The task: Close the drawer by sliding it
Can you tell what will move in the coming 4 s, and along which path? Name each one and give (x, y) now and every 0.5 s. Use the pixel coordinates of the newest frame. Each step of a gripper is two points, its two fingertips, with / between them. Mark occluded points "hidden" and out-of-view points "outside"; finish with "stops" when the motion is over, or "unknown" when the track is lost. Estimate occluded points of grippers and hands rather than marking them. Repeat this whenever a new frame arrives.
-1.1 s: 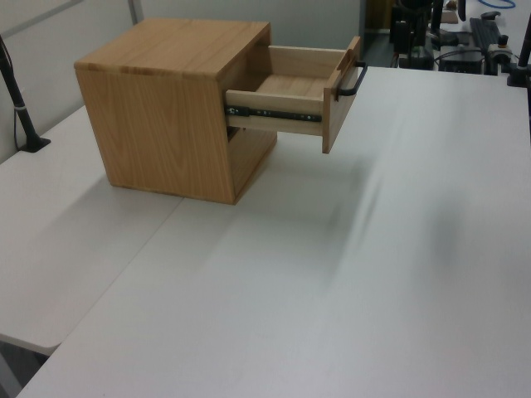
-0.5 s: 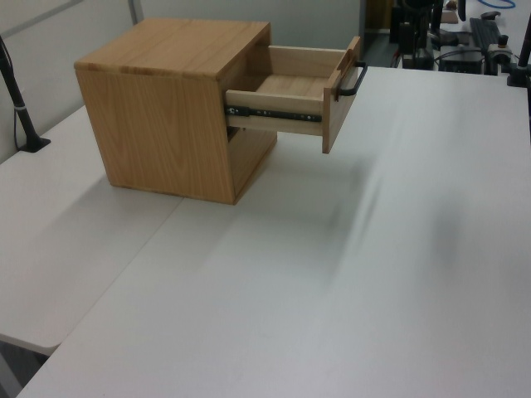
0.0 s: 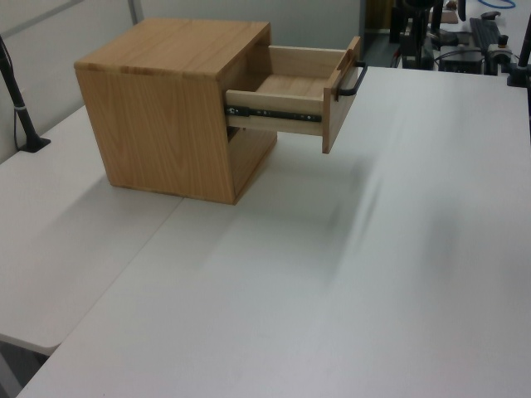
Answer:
wooden drawer with black handle: (297, 93) (297, 93) (276, 91) (238, 88) (212, 85) (206, 85) stops
gripper: (415, 65)/(413, 69) (390, 80)/(389, 81) (342, 89)/(341, 90) (302, 84)/(301, 85) (271, 92)/(270, 93) (262, 88)/(261, 88) (280, 94)/(277, 95) (360, 82)/(348, 92) unknown

